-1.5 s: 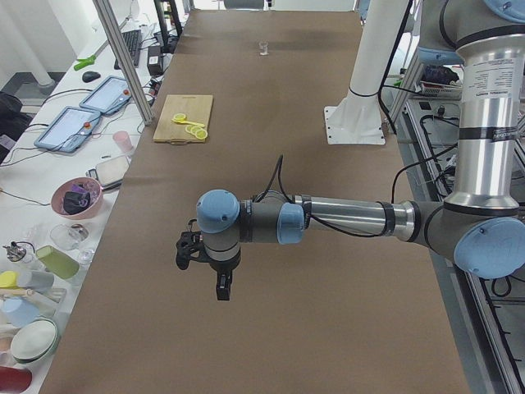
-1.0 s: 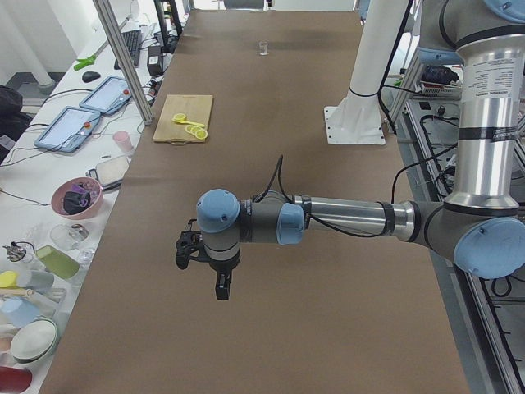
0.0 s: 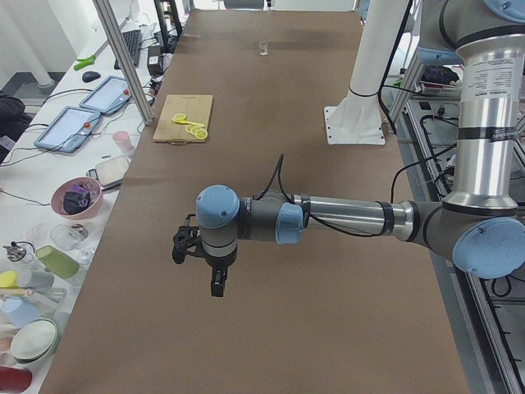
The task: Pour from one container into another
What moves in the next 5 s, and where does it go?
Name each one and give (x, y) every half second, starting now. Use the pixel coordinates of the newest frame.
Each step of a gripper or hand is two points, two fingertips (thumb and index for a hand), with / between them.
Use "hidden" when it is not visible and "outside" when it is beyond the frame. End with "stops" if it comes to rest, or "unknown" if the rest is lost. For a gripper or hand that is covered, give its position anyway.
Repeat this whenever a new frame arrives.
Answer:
robot's left gripper: (220, 291)/(225, 260) (217, 286)/(222, 255) (203, 273)/(210, 243) (198, 247)/(205, 220) (198, 219)/(204, 196) (209, 194)/(215, 174) (226, 188)/(231, 169) (234, 188)/(238, 169) (238, 189)/(243, 171) (244, 195)/(247, 177) (249, 203)/(250, 183)
robot's right gripper: (270, 8)/(270, 1) (270, 8)/(269, 1) (269, 8)/(268, 1) (267, 7)/(267, 0) (267, 7)/(267, 0) (267, 7)/(266, 0) (267, 7)/(265, 1) (269, 10)/(264, 5) (269, 17)/(261, 13) (270, 28)/(260, 24) (270, 32)/(259, 28)

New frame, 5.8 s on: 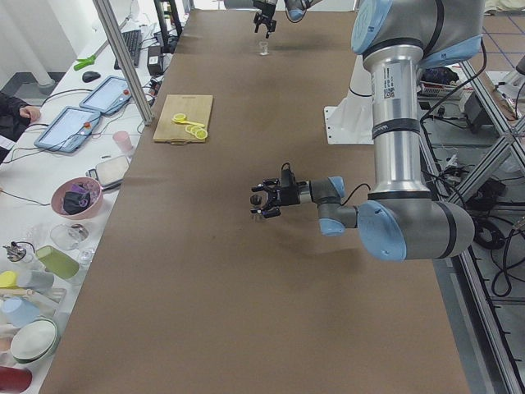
metal jigger: (256, 209) (256, 209) (256, 208) (256, 207) (255, 206) (255, 198) (255, 189) (255, 179) (256, 159) (254, 140) (249, 121)
robot's left gripper: (251, 210)/(252, 191) (250, 216)/(251, 197) (250, 218)/(250, 199) (250, 218)/(250, 200) (247, 214)/(248, 205) (247, 212)/(247, 208) (247, 206)/(247, 202) (248, 186)/(248, 182) (253, 164)/(254, 160) (251, 145)/(253, 142) (242, 124)/(245, 122)
robot's right gripper: (267, 39)/(257, 34) (267, 41)/(257, 37) (268, 42)/(258, 37) (269, 45)/(260, 40) (270, 47)/(260, 43) (268, 51)/(258, 47) (270, 51)/(259, 46) (271, 49)/(260, 45) (269, 49)/(259, 45) stops

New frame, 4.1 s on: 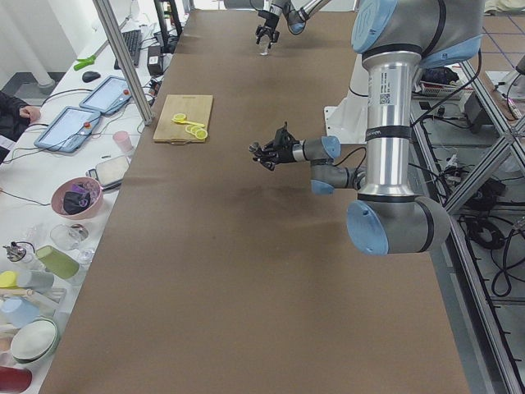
metal jigger: (257, 154) (252, 135) (248, 116) hidden hidden hidden hidden hidden hidden hidden (250, 89)
small clear glass beaker: (263, 48) (263, 48) (263, 48) (262, 50) (260, 53) (258, 57) (254, 57) stops
robot's left gripper: (254, 159)/(255, 156) (248, 140)/(250, 137) (241, 119)/(244, 117) (235, 106)/(239, 105) (235, 101)/(239, 101) (239, 96)/(243, 95) (239, 92)/(243, 92) (241, 88)/(245, 88) (244, 89)/(247, 89) (246, 89)/(250, 89) (249, 86)/(253, 86)
robot's right gripper: (269, 50)/(258, 45) (268, 50)/(258, 46) (266, 51)/(260, 48) (266, 49)/(260, 47) (269, 52)/(262, 50) (260, 59)/(253, 58) (255, 63)/(247, 61) (251, 62)/(242, 60) (254, 60)/(245, 58) stops

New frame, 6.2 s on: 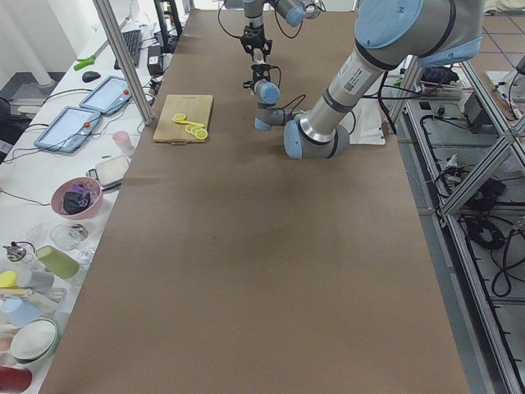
metal jigger: (253, 87) (254, 86) (254, 85) (254, 85) (254, 85) (254, 85) (254, 85) (254, 85) (254, 86) (252, 94) (250, 101)
robot's left gripper: (252, 83)/(255, 83) (252, 82)/(255, 81) (253, 80)/(256, 80) (254, 80)/(257, 80) (254, 80)/(257, 80) (254, 79)/(258, 79) (254, 79)/(258, 79) (253, 79)/(257, 79) (253, 81)/(257, 81) (247, 90)/(250, 90) (244, 103)/(248, 102)
robot's right gripper: (265, 63)/(255, 62) (263, 62)/(253, 61) (261, 63)/(251, 62) (260, 62)/(251, 61) (262, 61)/(252, 61) (262, 60)/(252, 59) (261, 59)/(251, 59) (256, 61)/(246, 60) (254, 57)/(244, 56) (257, 51)/(248, 49) (261, 53)/(252, 52)

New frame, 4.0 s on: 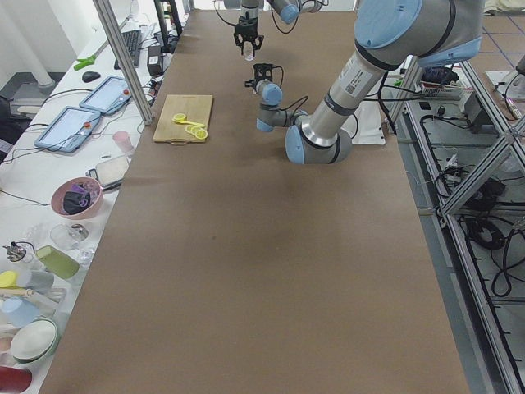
metal jigger: (254, 86) (252, 93) (250, 101) (248, 110) (248, 128) (247, 146) (248, 161) (251, 174) (253, 186) (255, 194) (255, 196)
small clear glass beaker: (249, 53) (252, 52) (255, 51) (258, 51) (260, 52) stops
robot's left gripper: (253, 81)/(257, 81) (247, 90)/(251, 90) (244, 102)/(248, 102) (247, 111)/(251, 110) (249, 128)/(252, 126) (240, 148)/(242, 145) (240, 171)/(242, 168) (241, 185)/(243, 182) (245, 196)/(246, 193) (247, 203)/(248, 200) (247, 203)/(247, 199)
robot's right gripper: (254, 58)/(244, 56) (257, 51)/(248, 49) (261, 53)/(252, 51) (262, 55)/(254, 53) (265, 55)/(257, 53) (266, 55)/(258, 53) (267, 55)/(259, 53) (271, 52)/(258, 49) (271, 43)/(258, 40) (276, 28)/(265, 24) (274, 18)/(269, 13)

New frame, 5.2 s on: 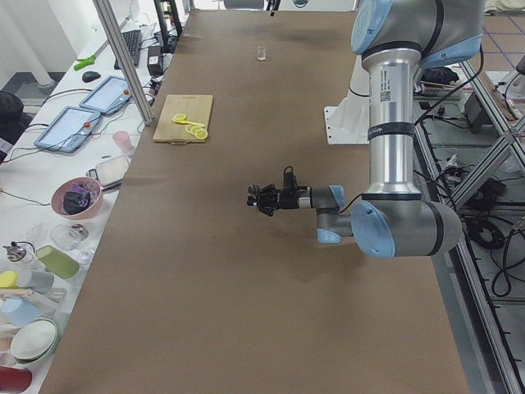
human hand: outside outside outside outside outside outside outside (41, 100)/(44, 105) (43, 102)/(46, 108) (33, 116)/(35, 122) (13, 140)/(13, 145)
robot's left gripper: (247, 203)/(248, 200) (247, 205)/(248, 201) (247, 206)/(248, 202) (247, 207)/(248, 203) (247, 207)/(248, 202) (247, 208)/(249, 201) (249, 212)/(252, 197) (250, 211)/(253, 193) (251, 207)/(254, 188) (254, 193)/(258, 174) (256, 185)/(263, 167)
robot's right gripper: (271, 17)/(268, 11) (267, 13)/(267, 6) (272, 14)/(273, 8) (276, 21)/(277, 15) (282, 18)/(282, 12) (283, 8)/(284, 1) (283, 6)/outside (283, 7)/outside stops

